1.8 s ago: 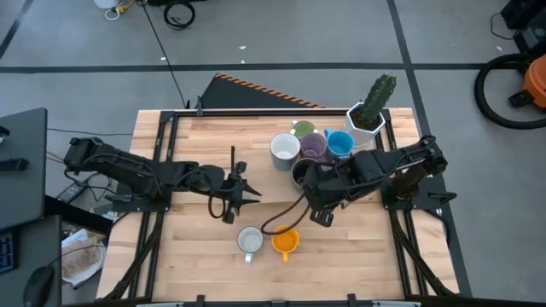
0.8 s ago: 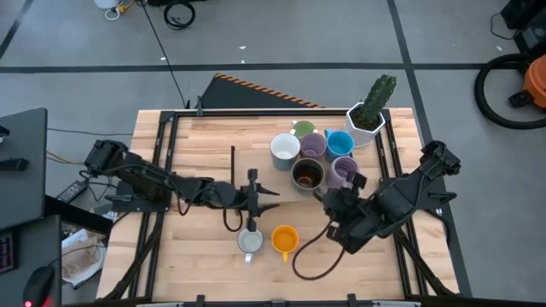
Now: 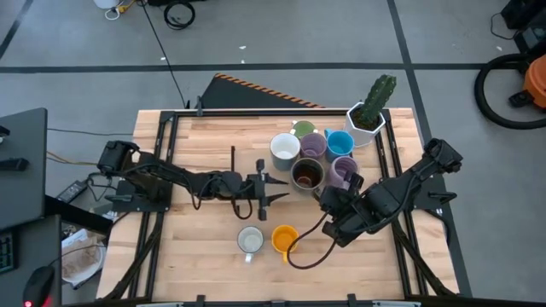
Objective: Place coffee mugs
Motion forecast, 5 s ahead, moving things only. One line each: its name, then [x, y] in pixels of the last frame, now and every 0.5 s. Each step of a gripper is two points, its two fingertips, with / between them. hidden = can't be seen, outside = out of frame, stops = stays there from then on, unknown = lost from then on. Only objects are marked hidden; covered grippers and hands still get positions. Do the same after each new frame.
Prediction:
robot's left gripper: [289, 185]/[290, 193] [291, 183]/[291, 191] [294, 183]/[295, 192] [297, 181]/[298, 190] [297, 181]/[298, 190] [297, 185]/[297, 194] [269, 211]/[266, 219] [249, 236]/[246, 244] [249, 248]/[247, 257] [246, 245]/[242, 257] [245, 246]/[241, 251]
robot's right gripper: [327, 202]/[328, 200] [313, 212]/[314, 209] [325, 207]/[326, 204] [320, 210]/[321, 208] [323, 210]/[325, 207] [318, 216]/[319, 214] [323, 237]/[324, 234] [325, 238]/[325, 235] [327, 240]/[327, 237] stops

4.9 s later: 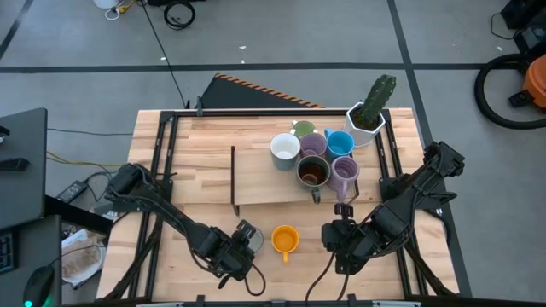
small white mug: [250, 241] [257, 229] [264, 217] [270, 197] [275, 186] [276, 186] [278, 185] [280, 183] [282, 180] stops
robot's left gripper: [246, 245]/[240, 252] [243, 249]/[242, 250] [255, 224]/[253, 226] [263, 196]/[262, 197] [269, 188]/[268, 189] [272, 187]/[270, 189] [274, 186]/[271, 190] [280, 184]/[273, 190] [282, 189]/[275, 194] [283, 187]/[276, 192] [284, 185]/[276, 190]

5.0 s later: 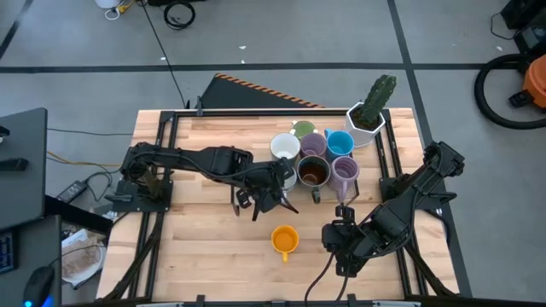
robot's left gripper: [284, 185]/[276, 190] [276, 204]/[270, 212] [271, 249]/[266, 258] [281, 249]/[278, 257] [280, 249]/[276, 256] [296, 271]/[291, 276] [291, 265]/[287, 271] [275, 253]/[271, 259] [251, 237]/[249, 243] [268, 245]/[267, 253] [290, 250]/[288, 257]

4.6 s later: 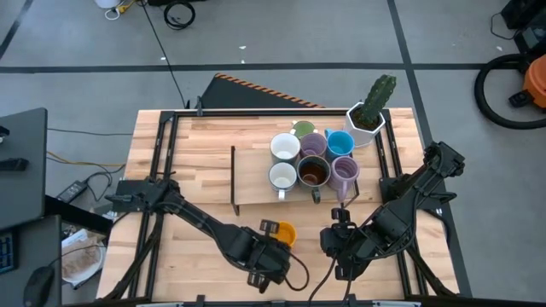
yellow mug: [282, 235] [282, 235] [280, 235] [274, 239] hidden [265, 242] hidden hidden hidden hidden hidden
robot's left gripper: [274, 248]/[273, 256] [289, 246]/[288, 253] [282, 243]/[281, 248] [263, 249]/[262, 250] [258, 248]/[256, 248] [264, 244]/[254, 251] [272, 249]/[270, 261] [278, 253]/[278, 263] [273, 243]/[273, 253] [273, 245]/[273, 254] [270, 241]/[270, 250]

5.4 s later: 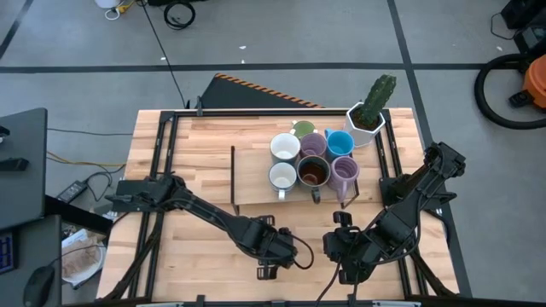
yellow mug: hidden hidden [258, 240] [246, 235] [245, 202] [247, 162] [250, 151] stops
robot's left gripper: [273, 245]/[273, 254] [272, 247]/[271, 252] [248, 247]/[247, 248] [236, 247]/[235, 247] [239, 214]/[238, 214] [242, 175]/[242, 176] [245, 158]/[245, 159] [246, 160]/[246, 161] [247, 160]/[246, 162] [250, 153]/[246, 164] [246, 133]/[246, 143]

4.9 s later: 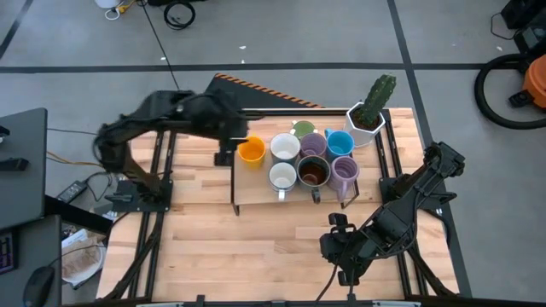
robot's left gripper: [250, 130]/[249, 141] [238, 151]/[238, 160] [231, 147]/[233, 156] [226, 148]/[228, 156] [226, 153]/[228, 161] [226, 158]/[228, 165] [213, 144]/[216, 151] stops
robot's right gripper: [324, 257]/[324, 254] [310, 248]/[310, 245] [281, 177]/[281, 174] [279, 107]/[280, 105] [300, 94]/[301, 94] [301, 113]/[303, 111] [300, 115]/[305, 111] [297, 124]/[302, 120] [302, 129]/[306, 125] [301, 132]/[305, 127] [301, 123]/[305, 119]

